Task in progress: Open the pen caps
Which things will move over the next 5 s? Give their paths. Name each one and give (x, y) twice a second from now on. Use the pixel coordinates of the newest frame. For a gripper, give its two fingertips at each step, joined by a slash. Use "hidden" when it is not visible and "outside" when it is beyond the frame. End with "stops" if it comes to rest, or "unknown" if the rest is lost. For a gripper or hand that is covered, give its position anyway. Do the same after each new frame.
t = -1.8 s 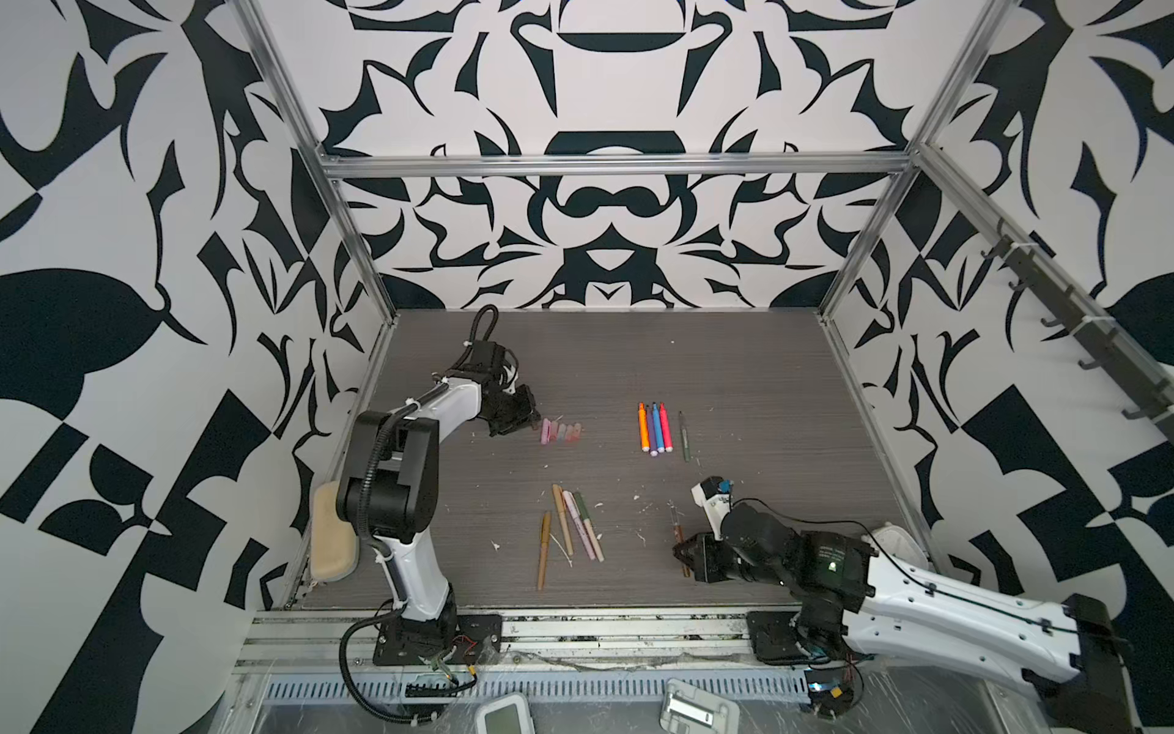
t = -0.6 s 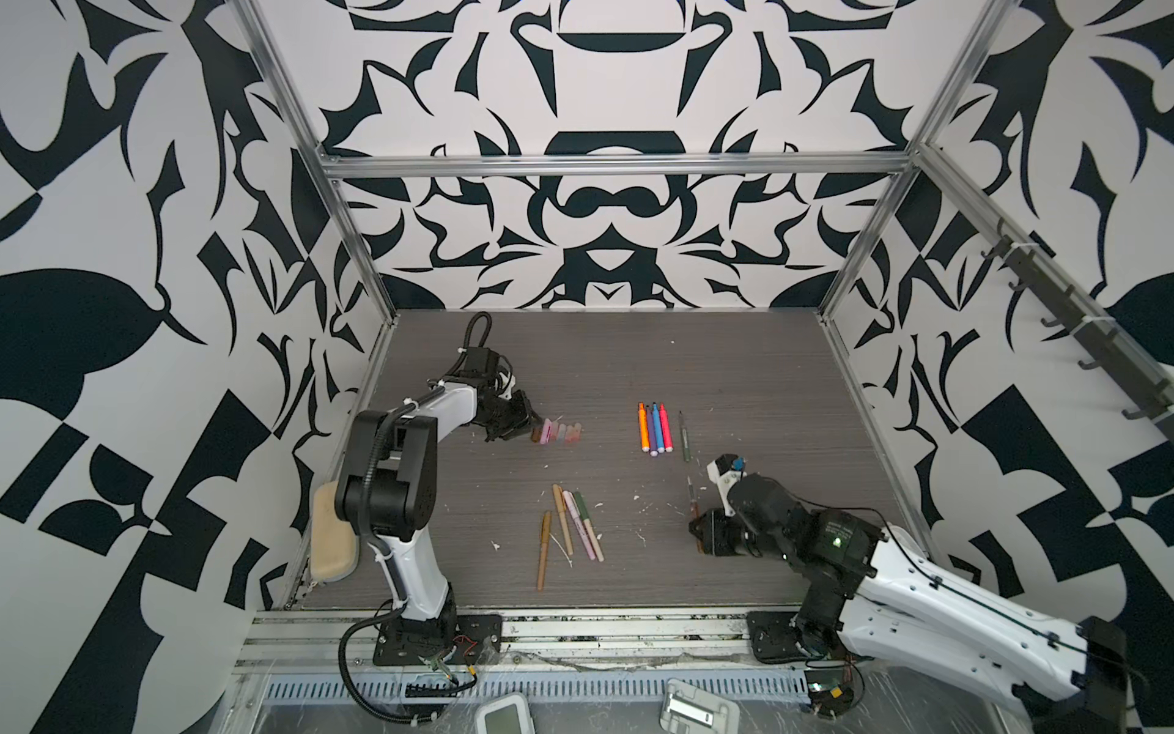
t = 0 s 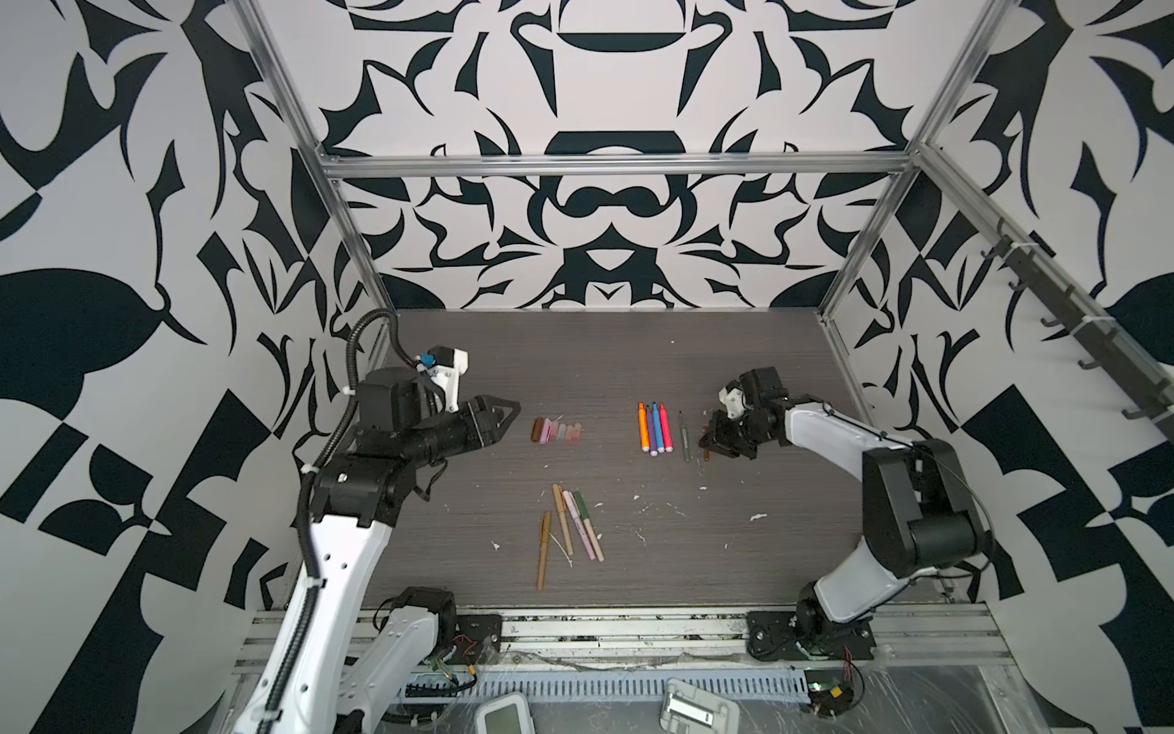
brown pen body: (706, 437) (695, 431) (690, 428) (685, 425) (681, 424) (679, 424) (679, 424) hidden (679, 424) stops
robot's left gripper: (503, 413)/(520, 409) (490, 465)/(509, 461) stops
robot's right gripper: (700, 444)/(702, 445) (684, 437)/(698, 442) (679, 434)/(692, 439) (674, 428)/(682, 432) (666, 421)/(678, 427) (666, 423)/(684, 429) (666, 427)/(686, 431) (623, 481)/(642, 475) (603, 550)/(618, 539) (598, 547)/(611, 538) (591, 547)/(605, 537)

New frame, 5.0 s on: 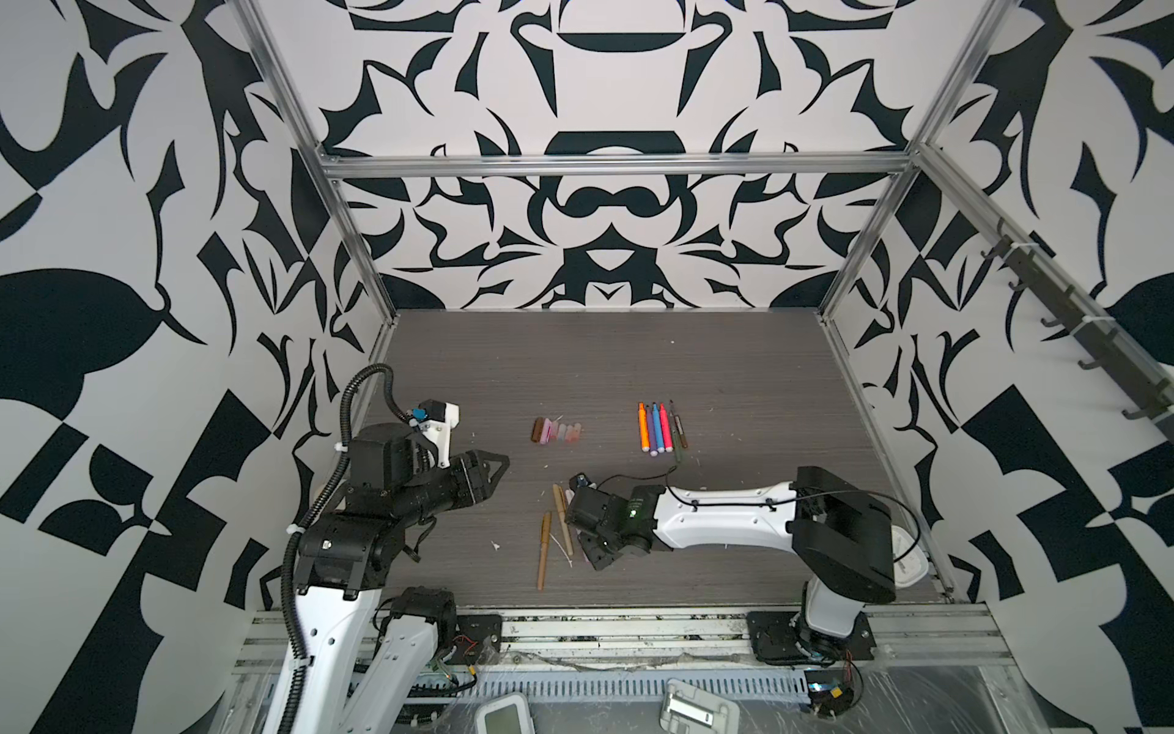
robot's left gripper: (489, 466)/(508, 461) (489, 466)/(508, 461) (489, 466)/(508, 461) (490, 467)/(509, 462) (490, 467)/(509, 462) (490, 467)/(509, 462) (490, 467)/(509, 462) (494, 466)/(513, 459) (528, 487)/(543, 473) (565, 496)/(583, 484) (587, 490)/(605, 482)
robot's right gripper: (591, 547)/(605, 537) (598, 545)/(611, 536) (589, 540)/(603, 530) (595, 542)/(609, 532) (593, 541)/(608, 531) (596, 542)/(610, 533) (597, 543)/(607, 537) (612, 547)/(615, 546) (618, 543)/(621, 542) stops

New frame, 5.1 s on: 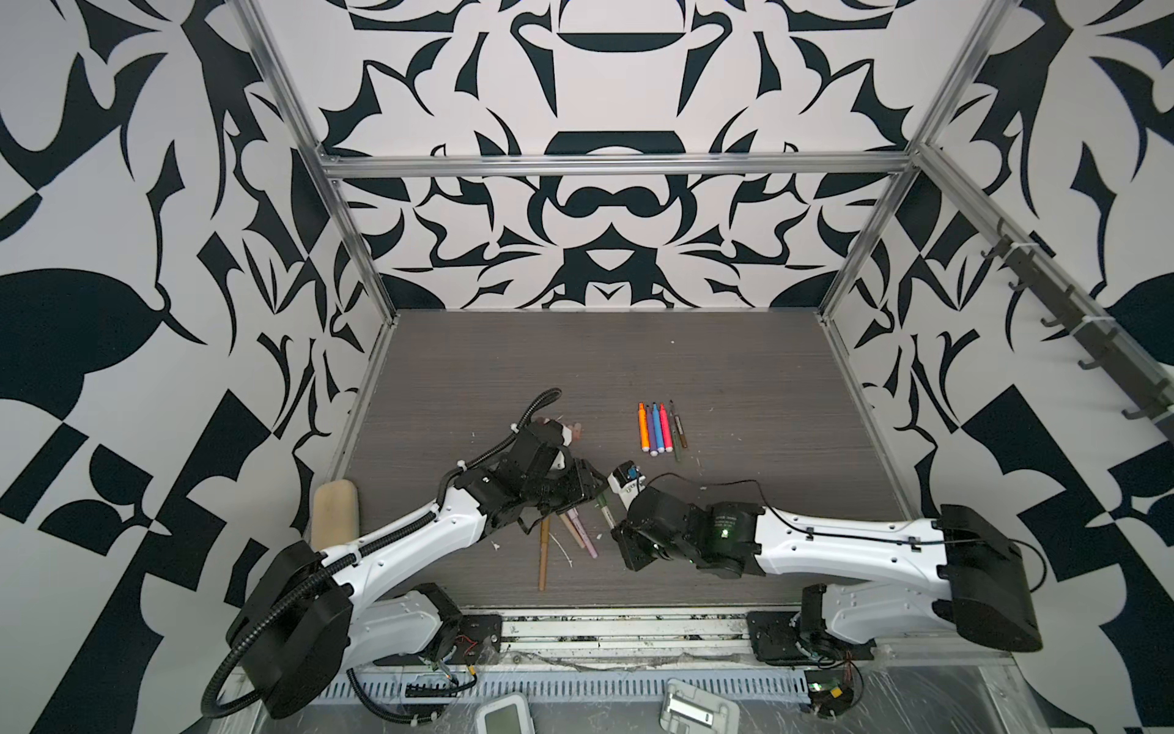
pale green pen body: (611, 519) (615, 515) (613, 511) (616, 510) (664, 523) (696, 524) (704, 527) (704, 527) (704, 527) (704, 527) (706, 512)
green pen cap: (600, 494) (605, 488) (604, 483) (574, 455) (513, 406) (513, 423) (516, 429) (520, 429) (525, 429) stops
robot's left gripper: (591, 491)/(608, 483) (608, 485)/(612, 484) (611, 484)/(615, 482) (560, 425)/(564, 423) (513, 410)/(517, 407) (512, 427)/(516, 425) (513, 428)/(521, 423) (518, 426)/(530, 419) stops
robot's right gripper: (614, 533)/(616, 532) (613, 528)/(621, 524) (613, 527)/(616, 525) (595, 523)/(598, 522) (665, 545)/(668, 544) (704, 547)/(707, 546) stops

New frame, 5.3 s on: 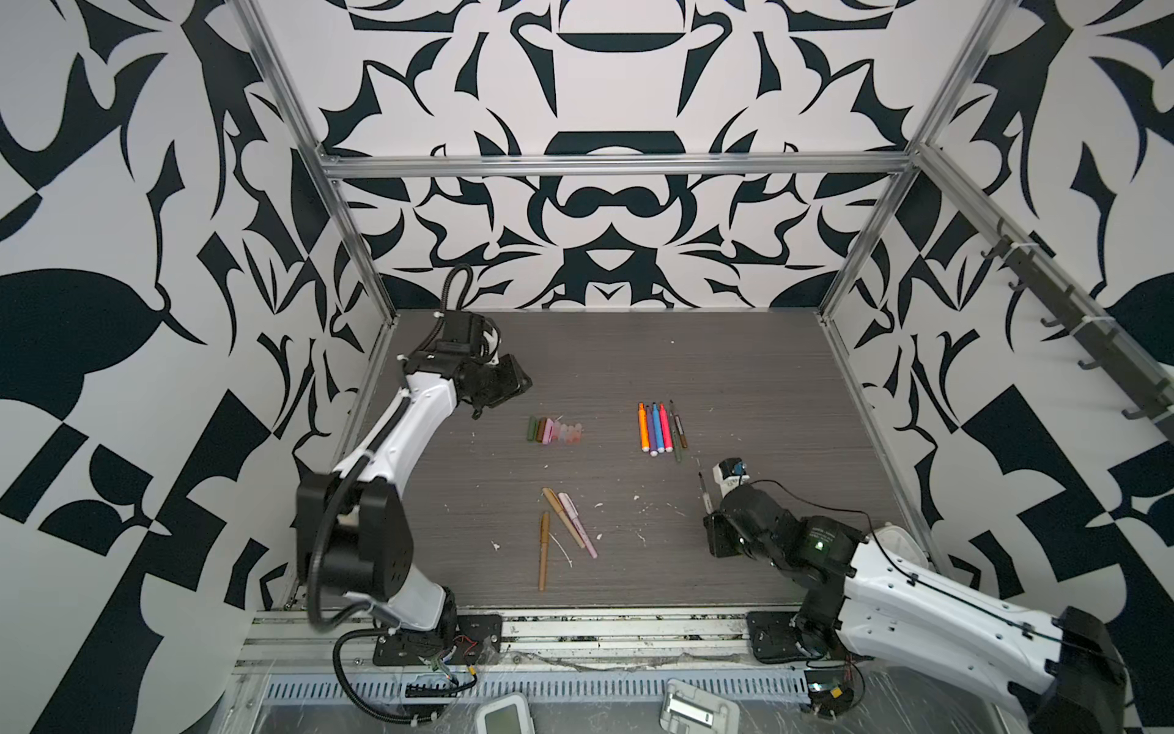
pale green pen body: (708, 501) (710, 437) (695, 435) (684, 439) (684, 439) (684, 436) (682, 430) stops
robot's left gripper: (517, 389)/(531, 382) (499, 421)/(517, 416) (486, 455)/(507, 449) stops
robot's right gripper: (705, 522)/(709, 521) (704, 451)/(707, 452) (692, 445)/(695, 446) (688, 440)/(696, 442) (685, 439)/(692, 441) (683, 437)/(688, 438) (682, 430)/(686, 431) (679, 425)/(685, 428) (675, 424)/(684, 427) (674, 420)/(687, 425) (695, 452)/(695, 452)

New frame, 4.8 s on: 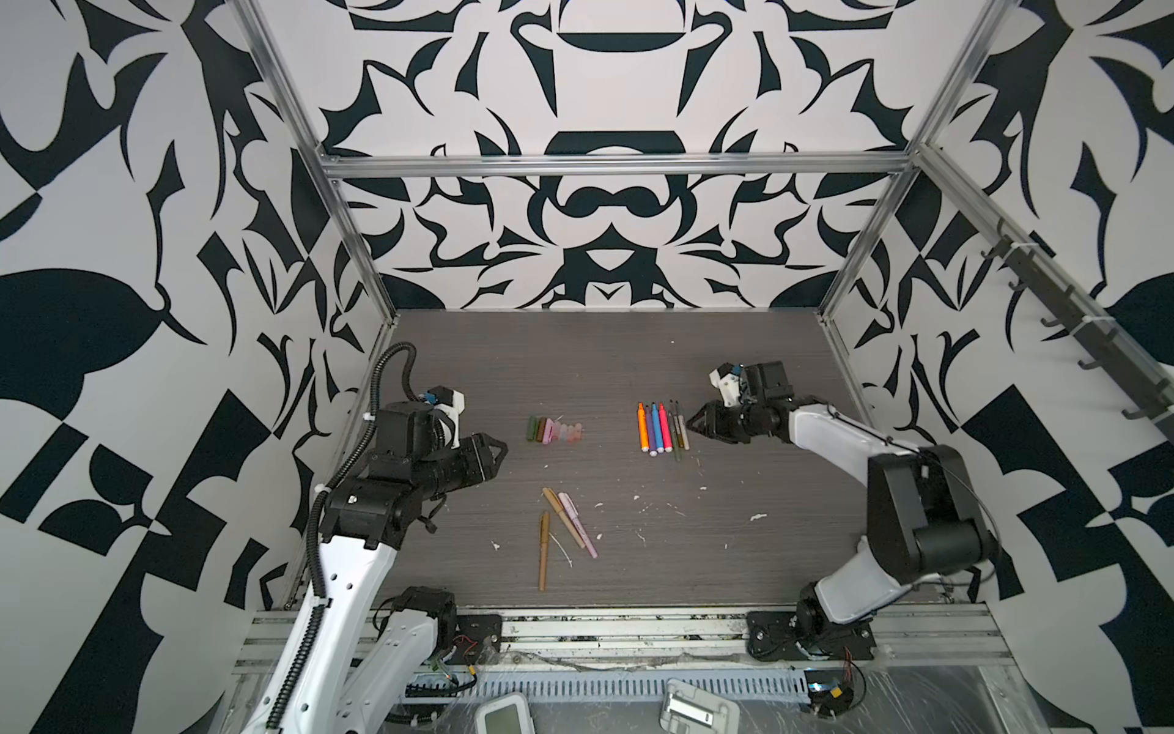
robot's right gripper: (687, 426)/(697, 429) (692, 486)/(692, 486) (683, 480)/(683, 480) (681, 469)/(681, 469) (679, 463)/(679, 463) (677, 458)/(677, 458) (677, 456)/(677, 456) (689, 461)/(689, 461) (698, 431)/(698, 431) (690, 431)/(690, 431) (687, 431)/(687, 431)

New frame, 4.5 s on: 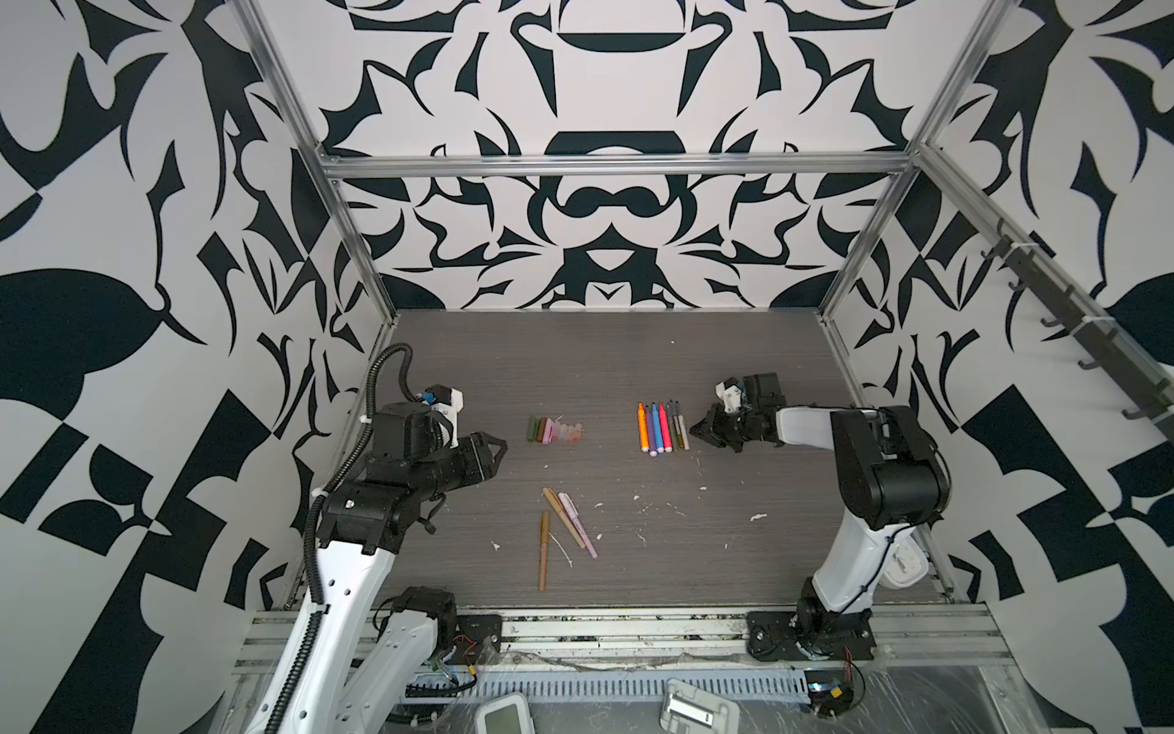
robot's right gripper: (690, 431)/(690, 431) (687, 431)/(687, 431) (687, 431)/(687, 431) (706, 413)/(706, 413) (621, 506)/(622, 506) (597, 542)/(605, 535) (590, 544)/(599, 536) (589, 550)/(597, 542) (586, 550)/(593, 543) (597, 545)/(598, 544) (612, 529)/(614, 528)

